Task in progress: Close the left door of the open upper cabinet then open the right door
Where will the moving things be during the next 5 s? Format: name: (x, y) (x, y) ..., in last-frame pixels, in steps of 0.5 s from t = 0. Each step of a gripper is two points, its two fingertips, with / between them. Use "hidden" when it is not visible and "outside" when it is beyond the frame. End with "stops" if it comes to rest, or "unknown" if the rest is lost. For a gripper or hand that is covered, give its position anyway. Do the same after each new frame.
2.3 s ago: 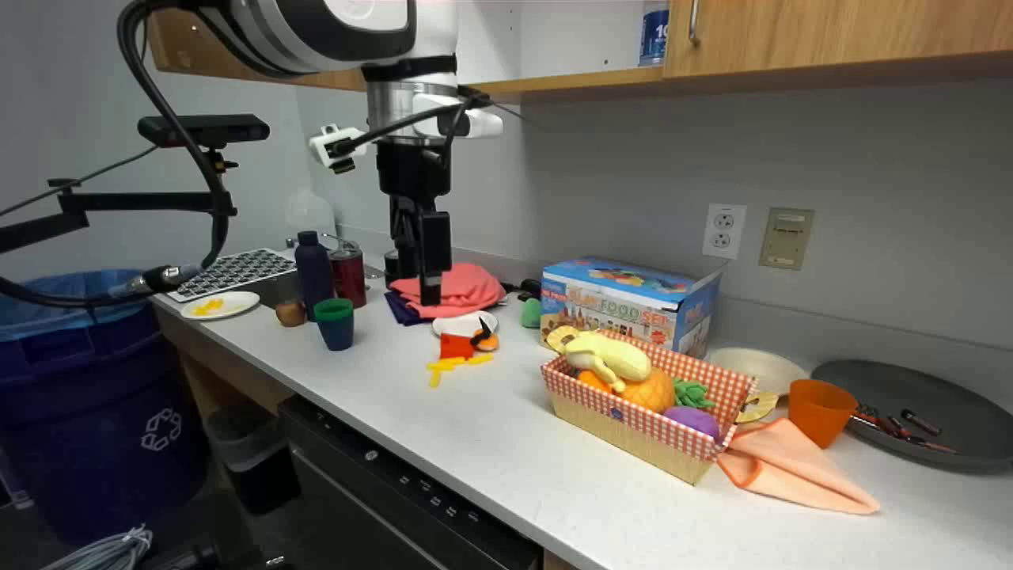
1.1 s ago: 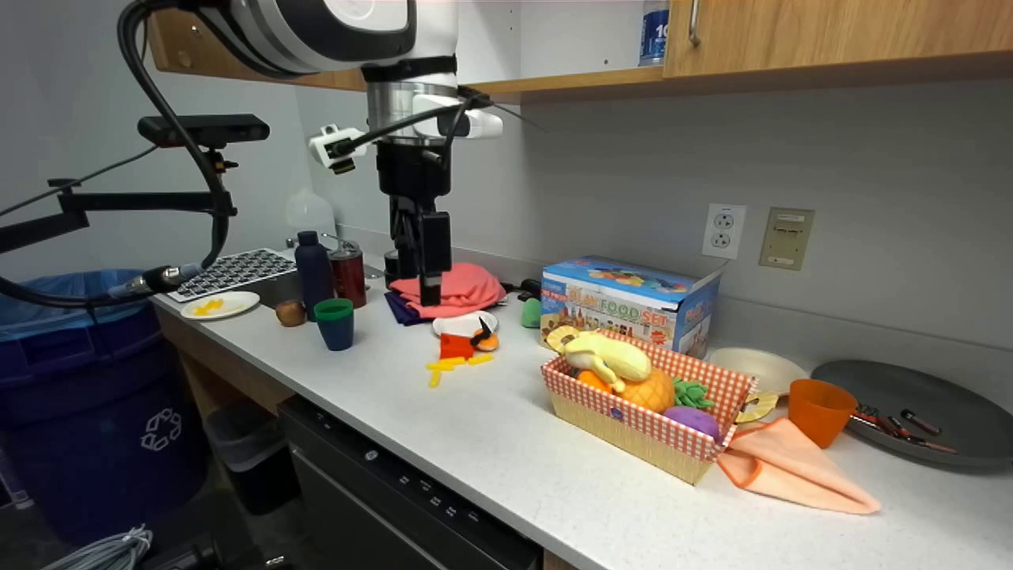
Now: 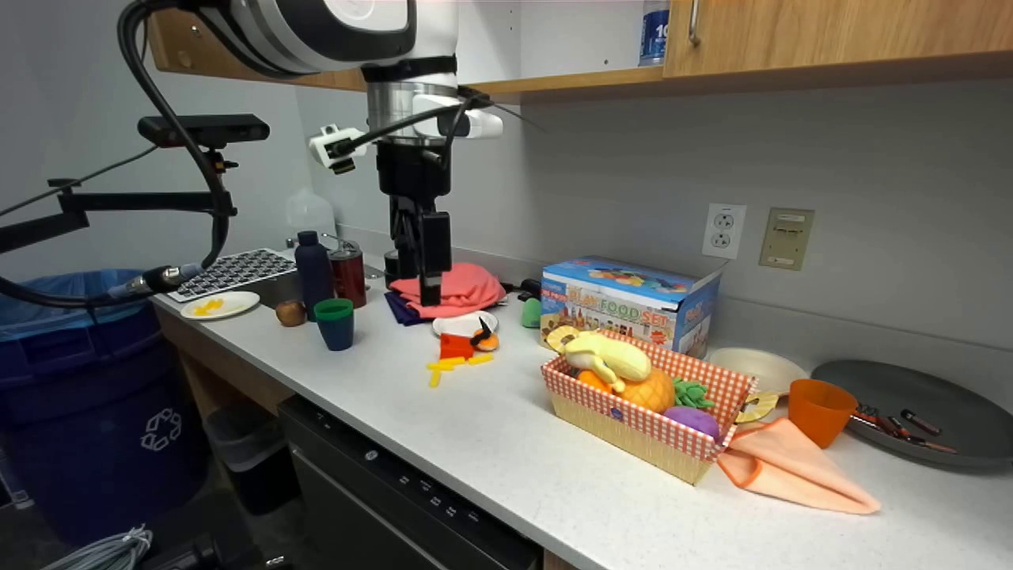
gripper: (431, 304)/(410, 280) (431, 304)/(410, 280) (431, 304)/(410, 280) (426, 304)/(404, 281) (386, 298)/(365, 279) (387, 305)/(367, 285) (387, 297)/(366, 279) (359, 263)/(340, 248) (351, 261)/(333, 247) (340, 236)/(321, 227) (303, 174)/(286, 176)

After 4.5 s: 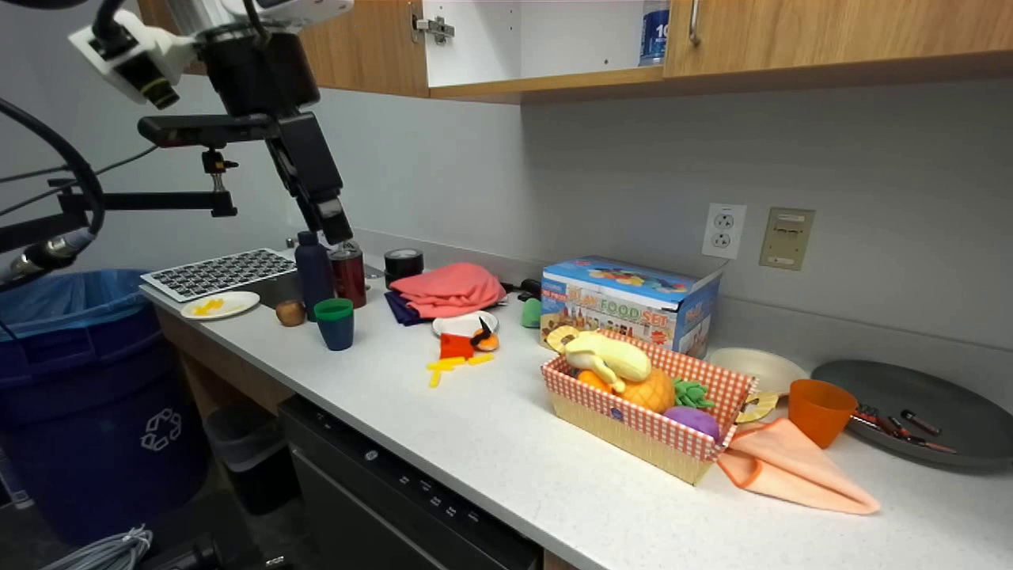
gripper: (342, 241)/(323, 230) (304, 176)/(287, 178) (305, 178)/(287, 180) (305, 178)/(287, 180) (304, 175)/(287, 177) (309, 168)/(290, 171) (309, 168)/(290, 171) (402, 189)/(372, 188) (432, 210)/(393, 213) (396, 162)/(344, 185) outside/(209, 46)

